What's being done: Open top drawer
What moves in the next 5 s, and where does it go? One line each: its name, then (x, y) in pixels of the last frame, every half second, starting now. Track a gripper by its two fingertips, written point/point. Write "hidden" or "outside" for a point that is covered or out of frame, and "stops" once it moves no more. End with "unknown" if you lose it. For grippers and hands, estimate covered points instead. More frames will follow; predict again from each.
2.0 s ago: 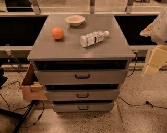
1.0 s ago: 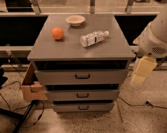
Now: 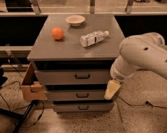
grey top drawer: (82, 74) (82, 74) (82, 74) (82, 74) (82, 76) (82, 78) (82, 81) stops
robot gripper: (108, 99)/(107, 92) (102, 96)/(101, 90) (98, 92)/(97, 87) (96, 91)/(95, 86) (98, 89)/(98, 85) (103, 88)/(103, 85) (108, 92)/(108, 88) (111, 101)/(110, 95) (112, 105)/(111, 98) (107, 106)/(107, 100) (106, 106)/(106, 100)

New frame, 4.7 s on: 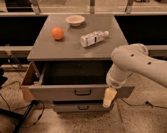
grey top drawer: (82, 81) (82, 82) (82, 82) (82, 83) (82, 85) (82, 85) (82, 84) (82, 85) (82, 91) stops
robot gripper: (106, 107)/(105, 100) (106, 105)/(106, 99) (106, 103)/(106, 98) (106, 102)/(106, 99) (106, 105)/(106, 101) (106, 111)/(106, 105) (105, 114)/(104, 107) (103, 115)/(103, 109) (105, 116)/(105, 112) (105, 117)/(105, 113) (106, 121)/(106, 117)

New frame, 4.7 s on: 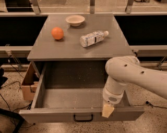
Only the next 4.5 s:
grey top drawer: (82, 92) (82, 92) (82, 92) (82, 94) (83, 99) stops
robot gripper: (105, 117)/(105, 113) (106, 123)/(106, 118) (107, 129)/(107, 124) (109, 132)/(108, 129) (112, 132)/(112, 132) (113, 132)/(112, 132) (113, 132)/(112, 132) (114, 132)/(113, 132) (113, 132)/(112, 132) (131, 124)/(128, 118)

